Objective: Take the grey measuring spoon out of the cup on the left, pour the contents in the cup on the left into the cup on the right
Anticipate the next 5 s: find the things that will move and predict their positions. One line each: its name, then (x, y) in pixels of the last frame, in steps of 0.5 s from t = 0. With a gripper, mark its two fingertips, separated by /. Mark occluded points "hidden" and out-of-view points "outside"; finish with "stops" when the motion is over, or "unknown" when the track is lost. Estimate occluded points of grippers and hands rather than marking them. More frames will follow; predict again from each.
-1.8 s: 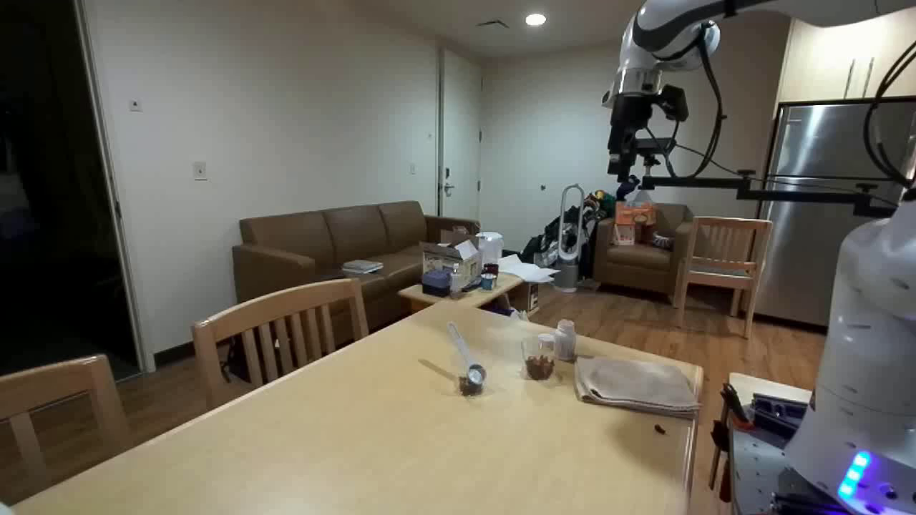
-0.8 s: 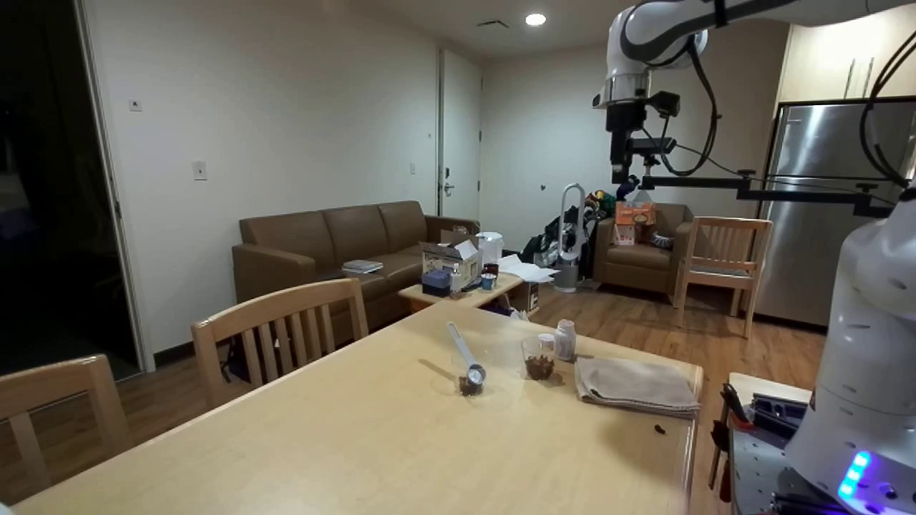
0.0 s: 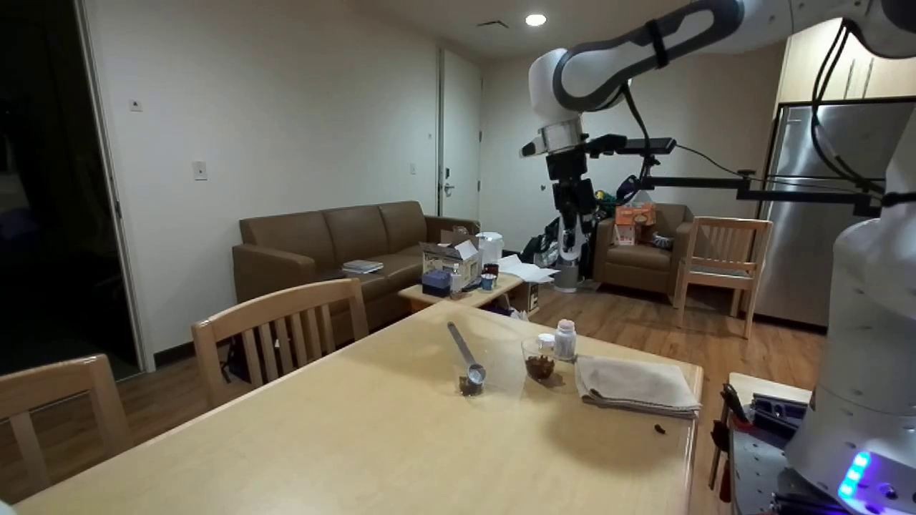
gripper: (573, 228)/(588, 232) (566, 228)/(583, 235) (554, 252)/(552, 264) (506, 295)/(485, 308) (483, 305)/(455, 316) (477, 303)/(449, 318) (466, 305)/(435, 320) (467, 304)/(430, 310) (483, 317)/(445, 323) (486, 336)/(448, 344) (476, 336)/(441, 347)

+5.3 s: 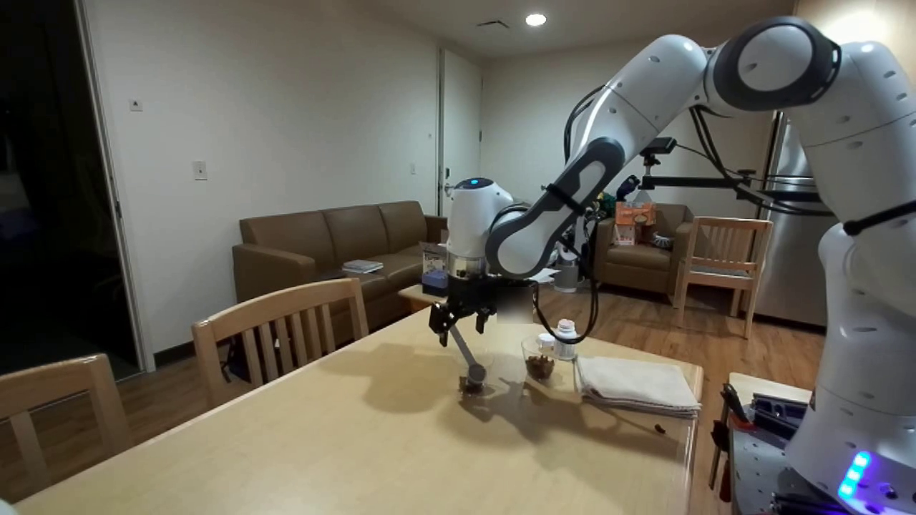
grey measuring spoon: (468, 356) (468, 356) (466, 352) (464, 348) (459, 317) (449, 284) (448, 289) (456, 309) (463, 318) (472, 327) (482, 336)
gripper: (478, 332)/(444, 344) (468, 340)/(448, 347) (460, 345)/(453, 348) (458, 341)/(450, 343) (451, 304)/(443, 306) (441, 267)/(433, 268) (446, 279)/(438, 279) (459, 301)/(451, 300) (465, 317)/(458, 315) (481, 323)/(473, 321) (490, 332)/(483, 330)

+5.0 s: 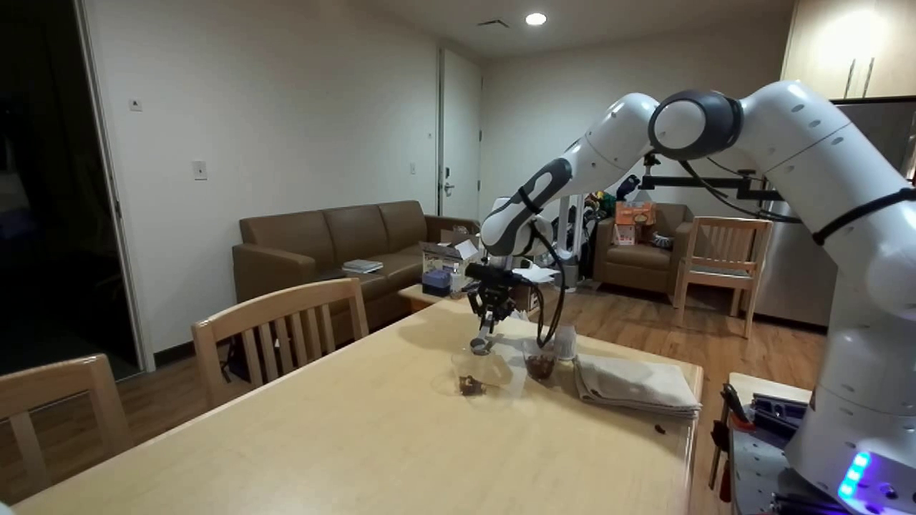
gripper: (490, 332)/(483, 330) (499, 328)/(477, 322) (482, 298)/(449, 294) (470, 286)/(436, 289) (480, 288)/(452, 300) (476, 308)/(444, 321) (470, 336)/(431, 347) (476, 348)/(435, 356) (473, 362)/(432, 367) (450, 368)/(423, 370) (439, 368)/(432, 369)

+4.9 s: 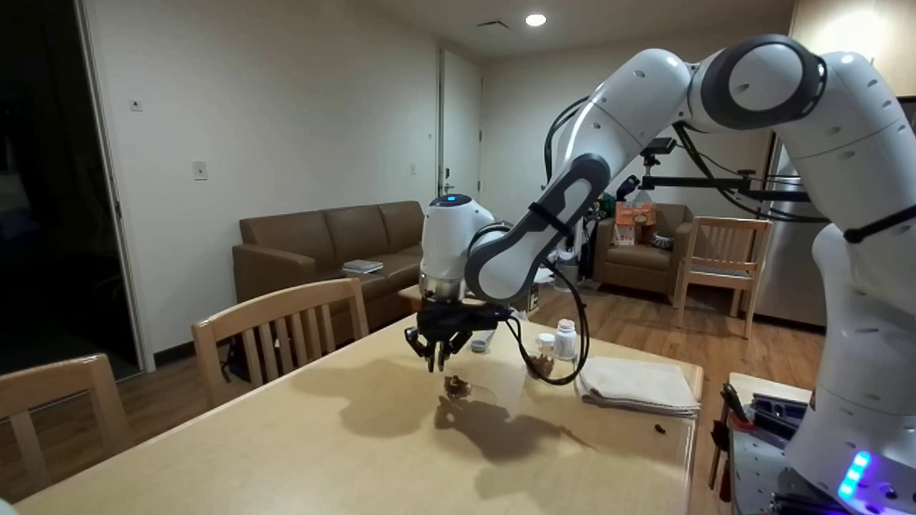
clear plastic cup: (457, 376) (450, 372) (464, 356) (451, 341) (466, 336) (483, 333) (501, 334) (521, 334) stops
brown food pieces: (457, 386) (446, 381) (457, 364) (441, 347) (455, 343) (473, 339) (492, 341) (511, 342) (509, 333) (503, 332) (511, 333)
gripper: (440, 368)/(431, 369) (434, 360)/(433, 360) (457, 342)/(456, 342) (442, 321)/(441, 321) (456, 314)/(455, 313) (476, 314)/(475, 314) (496, 318)/(496, 318) (517, 316)/(516, 316) (516, 299)/(515, 298) (516, 308)/(516, 307) (524, 311)/(524, 311)

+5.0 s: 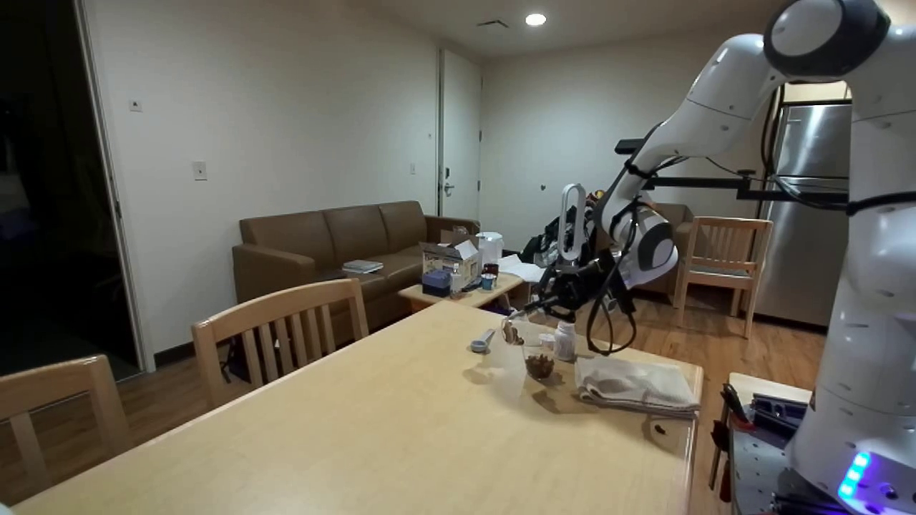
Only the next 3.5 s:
clear plastic cup: (522, 330) (518, 312) (512, 296) (518, 315) (504, 337) (485, 345) (510, 368) (525, 368)
clear plastic cup: (540, 359) (540, 359) (540, 359) (540, 359) (541, 362) (547, 360) (551, 359) (561, 358)
brown food pieces: (511, 333) (506, 313) (518, 316) (537, 355) (534, 364) (537, 365) (539, 363) (545, 363)
gripper: (524, 311)/(524, 311) (522, 297)/(522, 296) (519, 283)/(518, 282) (521, 299)/(521, 298) (504, 322)/(504, 321) (480, 324)/(480, 324) (499, 348)/(499, 348) (515, 347)/(511, 347)

